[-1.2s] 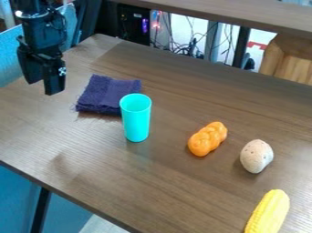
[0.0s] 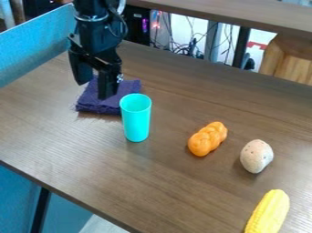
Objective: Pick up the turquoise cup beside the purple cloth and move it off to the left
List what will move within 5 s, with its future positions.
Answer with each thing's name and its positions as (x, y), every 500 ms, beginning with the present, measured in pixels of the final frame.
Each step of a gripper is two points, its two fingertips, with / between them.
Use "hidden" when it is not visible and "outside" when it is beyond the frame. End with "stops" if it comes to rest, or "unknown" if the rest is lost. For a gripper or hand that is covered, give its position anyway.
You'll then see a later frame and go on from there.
turquoise cup: (136, 118) (136, 118) (136, 118) (135, 118) (135, 118) (128, 119) (85, 111) (43, 103) (0, 95) hidden hidden
black robot gripper: (83, 83)/(106, 98) (94, 87)/(117, 100) (104, 90)/(129, 103) (111, 98)/(132, 107) (116, 108)/(129, 112) (120, 109)/(128, 112) outside outside outside outside outside

